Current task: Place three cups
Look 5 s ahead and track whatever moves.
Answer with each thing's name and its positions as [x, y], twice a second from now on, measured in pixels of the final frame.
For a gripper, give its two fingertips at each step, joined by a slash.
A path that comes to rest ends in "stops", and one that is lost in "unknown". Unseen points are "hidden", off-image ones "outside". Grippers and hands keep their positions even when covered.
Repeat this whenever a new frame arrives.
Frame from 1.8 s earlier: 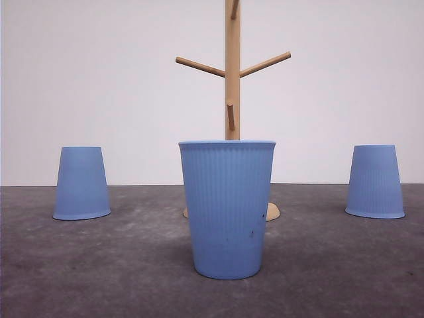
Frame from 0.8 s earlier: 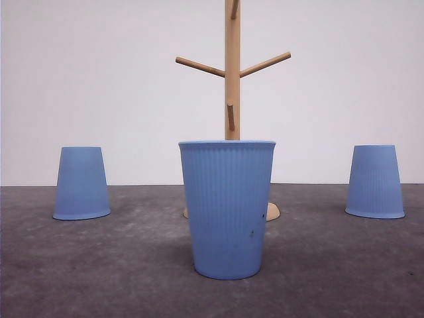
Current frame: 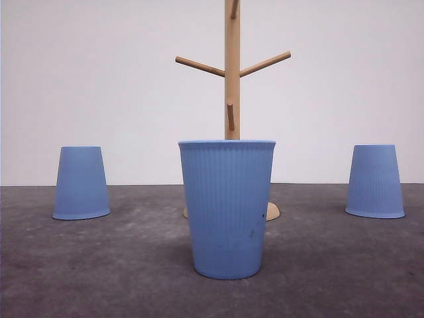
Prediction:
blue ribbed cup: [81, 184] [81, 184] [81, 184] [81, 184] [81, 184] [81, 184] [81, 184] [83, 182] [93, 142] [121, 56] [150, 23]
robot's left gripper: outside outside [1, 91]/[2, 91] outside/[28, 107] [20, 100]/[59, 91] [69, 135]/[105, 124] [71, 176]/[107, 167] [77, 170]/[99, 166] [87, 134]/[107, 130] [107, 37]/[123, 24] [137, 7]/outside
robot's right gripper: outside outside outside [408, 85]/outside [408, 85]/outside [407, 85]/outside stops

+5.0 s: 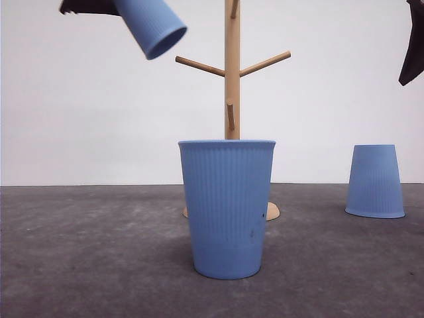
blue ribbed cup: [149, 21] [161, 41] [173, 61] [185, 81] stops
blue ribbed cup: [375, 182] [375, 182] [375, 182] [375, 182] [375, 182] [375, 182] [363, 133] [350, 80] [333, 36] [305, 44] [287, 67]
robot's left gripper: [137, 7]/outside [163, 53]/[174, 33] [160, 65]/[179, 31] [95, 52]/[125, 34] [15, 7]/outside outside/[14, 45] outside/[12, 67] outside/[24, 63] outside/[25, 63] stops
robot's right gripper: [406, 82]/outside [406, 82]/outside [406, 82]/outside [400, 81]/outside [371, 129]/[413, 137] [351, 153]/[388, 158] [354, 170]/[371, 173] [345, 108]/[357, 115] [336, 8]/[341, 24] [289, 20]/[296, 36] [273, 31]/[292, 59]

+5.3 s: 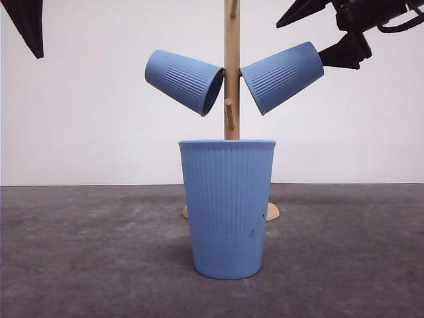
blue ribbed cup: [227, 207] [227, 207] [226, 207] [224, 194] [224, 113] [229, 0] hidden hidden hidden hidden [307, 44]
robot's left gripper: outside/[27, 62] [37, 66]/[76, 42] [165, 131]/[205, 106] [184, 227]/[185, 227] [217, 109]/[217, 109] outside outside outside outside outside [68, 101]/[83, 91]
robot's right gripper: [280, 28]/[299, 57] outside/[351, 11] outside outside outside outside outside outside outside outside [310, 35]/[328, 47]

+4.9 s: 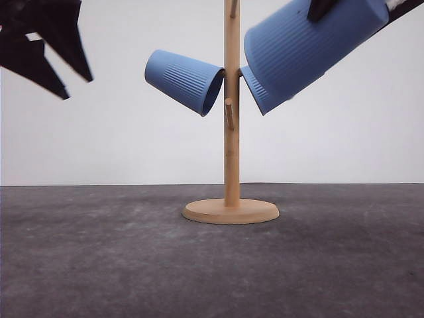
blue ribbed cup: [313, 38] [266, 79] [244, 121] [237, 124] [231, 130] stops
robot's left gripper: [80, 94]/[94, 81] [56, 106]/[72, 99] [56, 105]/[73, 98] [56, 106]/[73, 98] [53, 107]/[69, 100] [42, 94]/[58, 86] outside outside outside outside outside
robot's right gripper: [314, 26]/[330, 40] [258, 79]/[279, 88] [233, 125]/[254, 130] [218, 114]/[260, 125] [205, 100]/[248, 116] [256, 56]/[300, 70] outside outside outside stops

